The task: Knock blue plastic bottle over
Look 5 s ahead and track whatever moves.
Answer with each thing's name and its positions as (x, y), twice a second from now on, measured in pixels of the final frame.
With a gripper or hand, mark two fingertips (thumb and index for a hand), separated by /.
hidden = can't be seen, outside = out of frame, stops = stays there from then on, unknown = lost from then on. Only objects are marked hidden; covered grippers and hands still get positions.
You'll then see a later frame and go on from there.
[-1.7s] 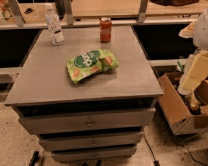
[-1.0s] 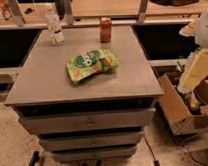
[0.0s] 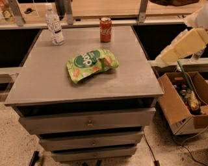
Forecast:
dark snack bar packet: hidden hidden hidden hidden hidden hidden hidden hidden (202, 92) (195, 111) (194, 112)
robot gripper with yellow fingers: (157, 63)/(184, 21) (141, 54)/(156, 35) (135, 53)/(145, 44) (134, 56)/(143, 50) (133, 58)/(140, 56) (123, 57)/(130, 55) (112, 55)/(120, 53) (92, 48)/(100, 46) (78, 41)/(86, 39) (78, 38)/(84, 35) (75, 36)/(81, 33)
human hand: outside outside outside outside outside outside outside outside (201, 98)/(201, 107) (195, 115)/(191, 116) outside

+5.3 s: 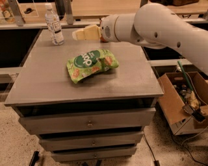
robot gripper with yellow fingers: (72, 35)/(79, 32) (68, 37)/(75, 33) (63, 39)/(70, 35) (59, 41)/(66, 35) (56, 39)/(63, 34) (53, 37)/(60, 31) (50, 33)/(56, 27) (46, 31)/(52, 25) (42, 31)/(49, 25) (40, 31)/(46, 25) (43, 27)/(46, 24)

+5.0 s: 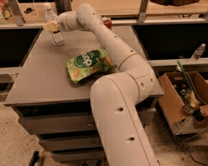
clear plastic bottle with white and blue label: (54, 26) (57, 24) (61, 22) (66, 21) (69, 20) (71, 21) (71, 26) (74, 30) (77, 28) (78, 18) (74, 31)
robot gripper with yellow fingers: (43, 27)/(46, 24) (47, 26)/(50, 23) (52, 23)/(55, 19) (56, 21)/(60, 18) (60, 21)/(63, 17) (63, 25)/(65, 19) (66, 33)/(66, 23) (72, 38)/(71, 26) (76, 37)/(73, 25) (76, 28)/(73, 16) (72, 41)/(70, 29)

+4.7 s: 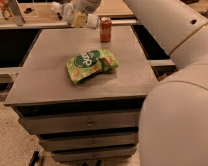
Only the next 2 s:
clear plastic bottle with white and blue label: (77, 16) (72, 39) (70, 47) (70, 49) (70, 51)
robot gripper with yellow fingers: (74, 27)/(72, 14) (71, 49)/(69, 36) (69, 57)/(67, 44) (68, 59)/(66, 46) (68, 60)/(65, 48)

